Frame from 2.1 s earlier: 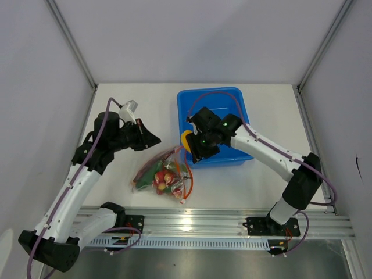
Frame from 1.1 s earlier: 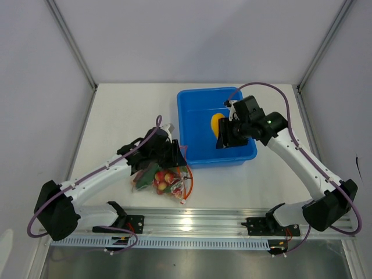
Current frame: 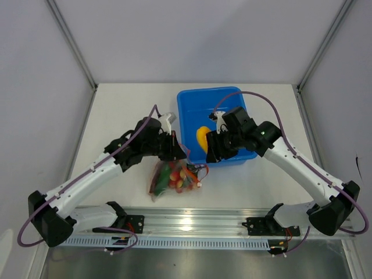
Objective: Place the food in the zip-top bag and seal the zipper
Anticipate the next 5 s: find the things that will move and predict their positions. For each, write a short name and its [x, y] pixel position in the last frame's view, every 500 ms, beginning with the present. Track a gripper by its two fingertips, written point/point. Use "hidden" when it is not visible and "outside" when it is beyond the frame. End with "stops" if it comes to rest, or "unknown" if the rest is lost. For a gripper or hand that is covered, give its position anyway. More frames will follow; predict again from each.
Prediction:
clear zip-top bag of food: [176, 174] [177, 169] [177, 169] [178, 170] [179, 170] [181, 169] [181, 168] [176, 158] [169, 153] [164, 155] [160, 158]
yellow mango: [204, 139] [195, 158] [189, 158] [185, 158] [187, 160] [187, 158] [186, 158] [178, 148] [169, 142] [164, 144] [159, 147]
robot's left gripper: [185, 156]/[185, 156] [179, 151]/[179, 151] [181, 153]/[181, 153] [181, 155]/[181, 155] [181, 155]/[181, 155] [181, 154]/[181, 154] [179, 154]/[179, 154] [171, 142]/[171, 142] [162, 138]/[162, 138] [156, 137]/[156, 137] [155, 146]/[155, 146]
robot's right gripper: [208, 160]/[216, 157] [203, 178]/[211, 173] [200, 181]/[208, 175] [196, 172]/[204, 166] [193, 171]/[206, 161] [206, 155]/[222, 150] [218, 144]/[237, 144] [231, 125]/[250, 130] [228, 138]/[247, 139] [217, 153]/[236, 151] [209, 152]/[228, 148]

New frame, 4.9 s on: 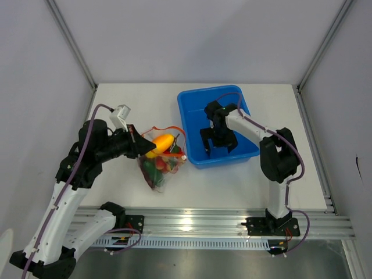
clear zip-top bag of food: [161, 156] [162, 158] [162, 160] [165, 160] [167, 162] [169, 161] [170, 157] [169, 156] [166, 156] [162, 154] [162, 154]
yellow mango: [160, 145] [161, 147] [162, 149] [165, 149] [167, 150] [169, 150] [165, 152] [162, 152] [158, 155] [153, 158] [149, 156]
robot's left gripper: [155, 145]/[155, 145] [156, 147]/[156, 147] [158, 147]/[158, 147] [160, 147]/[160, 147] [164, 149]/[164, 149] [165, 150]/[165, 150] [164, 152]/[164, 152] [162, 152]/[162, 152] [159, 153]/[159, 153] [155, 160]/[155, 160] [155, 163]/[155, 163]
robot's right gripper: [210, 155]/[228, 152] [217, 142]/[237, 139] [227, 139]/[248, 139] [228, 139]/[248, 139] [204, 146]/[220, 146] [188, 149]/[197, 149] [186, 149]/[186, 149] [178, 155]/[178, 155] [177, 145]/[177, 145] [168, 141]/[168, 141] [168, 141]/[168, 141]

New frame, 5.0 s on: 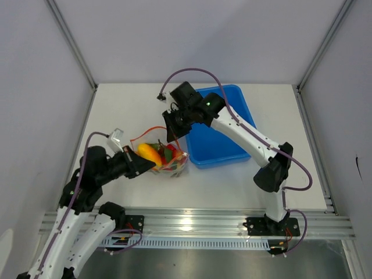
clear zip-top bag of food: [162, 154] [162, 159] [161, 158] [160, 158] [160, 158] [160, 159] [160, 160] [160, 161] [160, 162] [160, 163] [161, 165]
yellow mango: [149, 156] [150, 160] [151, 161] [151, 162] [152, 162] [152, 164] [153, 164] [153, 165] [153, 166] [152, 168] [149, 161]
robot's left gripper: [155, 163]/[155, 163] [155, 161]/[155, 161] [155, 159]/[155, 159] [155, 158]/[155, 158] [156, 159]/[156, 159] [157, 159]/[157, 159] [157, 159]/[157, 159] [157, 159]/[157, 159] [157, 159]/[157, 159] [156, 159]/[156, 159] [141, 151]/[147, 150]
robot's right gripper: [168, 141]/[168, 141] [167, 147]/[167, 147] [168, 153]/[173, 149] [181, 152]/[187, 144] [182, 147]/[188, 138] [176, 144]/[178, 140] [175, 142]/[176, 139] [174, 144]/[175, 141] [173, 144]/[174, 143] [172, 146]/[173, 145] [171, 151]/[172, 150]

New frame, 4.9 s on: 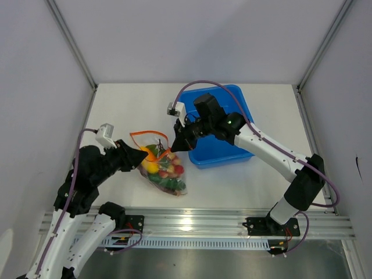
clear zip-top bag of food: [161, 164] [164, 166] [169, 167] [174, 168] [173, 170] [169, 171] [166, 174] [166, 174] [166, 174] [165, 176] [165, 178]
yellow mango: [149, 161] [153, 158] [156, 162] [159, 165] [159, 170] [155, 174] [153, 177] [153, 178] [154, 178] [153, 180] [152, 182]
robot's left gripper: [143, 152]/[147, 152] [146, 138]/[157, 145] [164, 132]/[170, 145] [174, 135]/[178, 149] [179, 148]/[179, 154] [176, 154]/[176, 154] [175, 157]/[175, 157] [174, 158]/[174, 158] [174, 157]/[174, 157] [172, 157]/[173, 158] [169, 151]/[172, 156]
robot's right gripper: [171, 150]/[172, 149] [172, 150]/[173, 149] [175, 147]/[175, 147] [176, 149]/[176, 148] [177, 149]/[177, 148] [177, 149]/[178, 148] [182, 153]/[185, 148] [179, 157]/[179, 153] [175, 156]/[175, 156] [171, 157]/[171, 157] [169, 162]/[169, 162]

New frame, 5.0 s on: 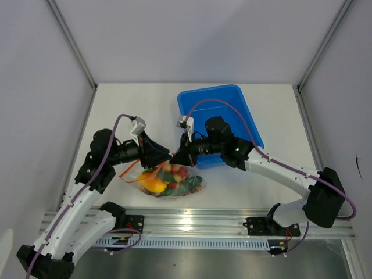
robot's left gripper: [170, 151]/[172, 155] [172, 152]/[173, 154] [172, 153]/[172, 154] [172, 151]/[172, 151] [172, 150]/[172, 151] [170, 151]/[171, 151] [171, 154]/[171, 155] stops
robot's right gripper: [169, 162]/[169, 162] [169, 161]/[169, 161] [169, 160]/[169, 160] [169, 156]/[169, 156] [169, 154]/[169, 154] [173, 149]/[173, 149] [173, 159]/[174, 157] [173, 161]/[173, 159] [173, 164]/[173, 156] [172, 165]/[171, 162] [170, 162]/[170, 162]

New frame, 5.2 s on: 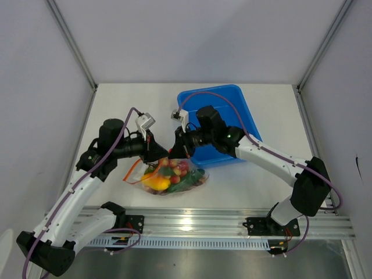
clear zip-top bag of food: [165, 176] [165, 176] [166, 179] [166, 180] [165, 181] [165, 180] [163, 178] [161, 179] [158, 180] stops
yellow mango: [155, 181] [155, 183] [156, 185] [155, 186] [154, 187] [153, 185] [153, 185] [152, 187] [149, 187] stops
robot's left gripper: [169, 153]/[169, 154] [167, 155]/[167, 156] [169, 159]/[170, 160] [170, 160]/[170, 161] [170, 160]/[170, 160] [167, 157]/[170, 160] [165, 162]/[168, 165] [164, 164]/[164, 164] stops
robot's right gripper: [168, 156]/[168, 156] [174, 143]/[174, 142] [176, 160]/[176, 150] [170, 170]/[169, 165] [168, 167]/[168, 167] [166, 160]/[166, 160] stops

